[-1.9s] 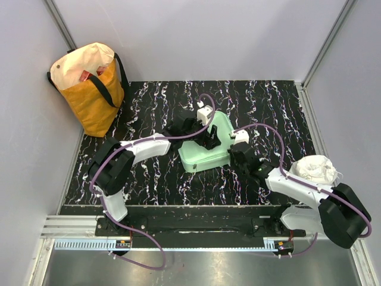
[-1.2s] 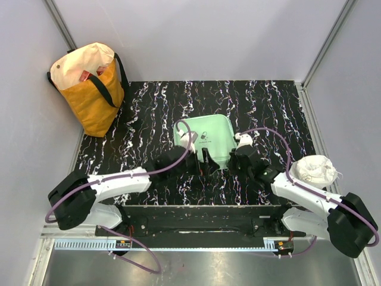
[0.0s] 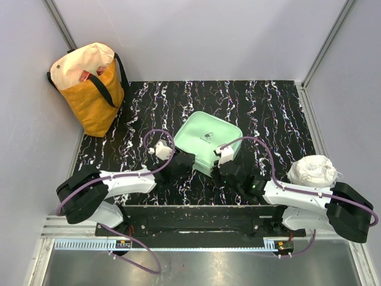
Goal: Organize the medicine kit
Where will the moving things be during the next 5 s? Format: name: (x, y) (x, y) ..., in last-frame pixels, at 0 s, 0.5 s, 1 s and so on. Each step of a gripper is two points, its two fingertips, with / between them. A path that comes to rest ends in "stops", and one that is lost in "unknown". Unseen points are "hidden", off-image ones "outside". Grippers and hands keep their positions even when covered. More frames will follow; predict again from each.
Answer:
mint green medicine case: (207, 144) (214, 144) (216, 144) (215, 143) (218, 145) (230, 149) (233, 150) (237, 151) (238, 151) (240, 151) (245, 153)
robot's left gripper: (189, 159)/(193, 155) (192, 153)/(192, 153) (174, 152)/(177, 150) (178, 154)/(190, 147) (191, 153)/(197, 150) (202, 149)/(202, 149) (205, 152)/(205, 152) (199, 150)/(199, 150) (194, 150)/(202, 148) (211, 149)/(222, 147) (222, 147)/(222, 147)
robot's right gripper: (211, 174)/(211, 174) (217, 176)/(217, 176) (224, 177)/(224, 177) (202, 173)/(202, 173) (195, 172)/(195, 172) (199, 171)/(199, 171) (209, 177)/(209, 177) (218, 179)/(218, 179) stops

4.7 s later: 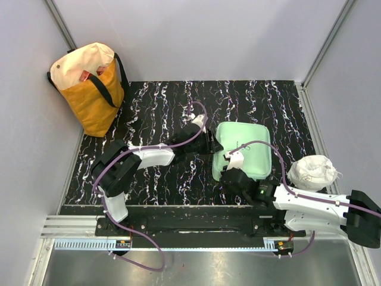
robot's left gripper: (215, 148)/(222, 148) (223, 147)/(223, 147) (207, 148)/(208, 148) (217, 98)/(228, 100) (213, 135)/(224, 136) (219, 141)/(224, 141) (225, 139)/(225, 139) (220, 140)/(220, 140) (190, 149)/(190, 149) (202, 105)/(209, 106) (229, 144)/(232, 145)
robot's right gripper: (220, 179)/(220, 179) (220, 179)/(220, 179) (225, 183)/(225, 183) (225, 183)/(225, 183) (224, 182)/(224, 182) (222, 182)/(222, 182) (221, 181)/(221, 181) (231, 183)/(231, 183) (223, 179)/(223, 179) (212, 179)/(212, 179) (216, 180)/(216, 180)

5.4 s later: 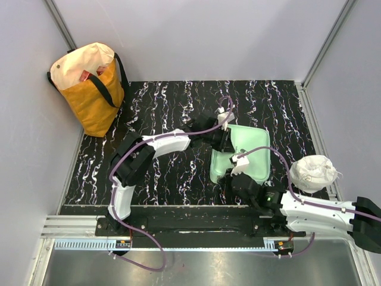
mint green medicine case: (240, 154) (244, 153) (239, 149) (224, 146) (215, 142) (203, 140) (195, 142) (193, 149) (189, 162) (191, 170) (198, 171)
robot's left gripper: (232, 151)/(234, 152) (233, 153)/(234, 153) (224, 151)/(225, 151) (210, 153)/(211, 153) (210, 154)/(210, 154) (205, 151)/(205, 152) (191, 140)/(202, 142) (203, 106)/(216, 106) (218, 127)/(221, 128) (210, 153)/(211, 154) (212, 154)/(212, 154)
robot's right gripper: (219, 180)/(219, 180) (229, 181)/(229, 181) (235, 180)/(235, 180) (230, 176)/(230, 176) (238, 162)/(238, 162) (231, 152)/(231, 152) (220, 161)/(220, 161) (220, 164)/(220, 164) (219, 168)/(219, 168) (222, 160)/(222, 160) (217, 157)/(217, 157)

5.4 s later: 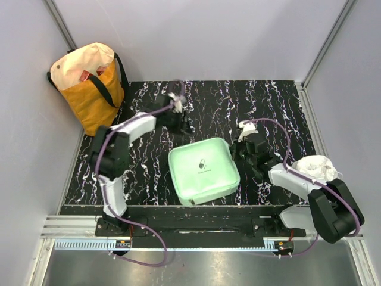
mint green medicine case: (204, 172) (205, 158) (200, 152) (195, 146) (195, 145) (204, 147) (212, 147) (212, 146) (213, 144) (211, 144) (208, 145)
robot's left gripper: (185, 133)/(193, 133) (175, 144)/(185, 143) (189, 157)/(201, 156) (178, 172)/(192, 161) (171, 166)/(181, 151) (174, 158)/(180, 150) (178, 154)/(185, 147) (178, 151)/(182, 146) (177, 148)/(179, 146) (160, 156)/(170, 148) (168, 162)/(178, 153)
robot's right gripper: (229, 148)/(229, 148) (238, 152)/(238, 152) (219, 166)/(219, 166) (213, 168)/(213, 168) (204, 173)/(204, 173) (195, 178)/(195, 178) (197, 177)/(197, 177) (220, 175)/(220, 175) (225, 173)/(225, 173) (207, 175)/(207, 175) (188, 174)/(188, 174)

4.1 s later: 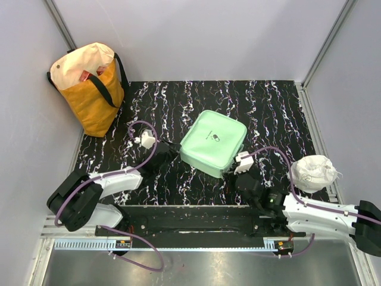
mint green medicine case: (213, 144) (210, 145) (209, 146) (215, 148) (222, 150) (225, 152) (223, 153) (220, 154) (218, 153) (218, 151) (213, 150)
robot's left gripper: (177, 147)/(179, 145) (159, 159)/(170, 150) (171, 160)/(180, 152) (176, 153)/(186, 146) (192, 148)/(192, 148) (196, 149)/(196, 149) (192, 148)/(192, 148) (191, 149)/(191, 149) (187, 150)/(187, 150) (189, 153)/(189, 153) (185, 152)/(185, 152)
robot's right gripper: (223, 173)/(223, 173) (199, 174)/(199, 174) (187, 174)/(187, 174) (187, 174)/(187, 174) (189, 173)/(189, 173) (205, 175)/(205, 175) (216, 180)/(216, 180) (189, 184)/(200, 179) (191, 175)/(192, 175) (204, 177)/(204, 177) (206, 177)/(206, 177)

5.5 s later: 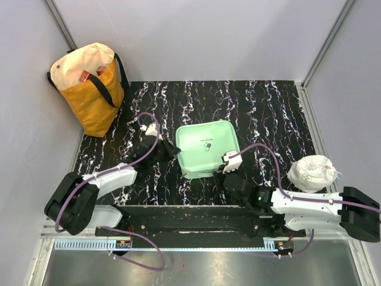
mint green medicine case: (208, 149) (206, 150) (203, 151) (201, 149) (199, 147) (198, 146) (198, 146) (197, 145) (197, 143) (199, 142) (201, 143)
robot's left gripper: (178, 150)/(178, 150) (176, 151)/(176, 151) (174, 152)/(174, 152) (172, 153)/(172, 153) (170, 152)/(170, 152) (170, 152)/(170, 152) (170, 153)/(170, 153) (169, 153)/(170, 153) (165, 159)/(175, 154) (177, 154)/(177, 154) (176, 155)/(176, 155)
robot's right gripper: (213, 172)/(213, 172) (193, 178)/(201, 175) (178, 177)/(185, 175) (187, 176)/(187, 176) (205, 170)/(205, 170) (175, 179)/(185, 175) (178, 176)/(185, 174) (185, 173)/(185, 173) (185, 171)/(185, 171) (185, 170)/(185, 170) (205, 162)/(205, 162)

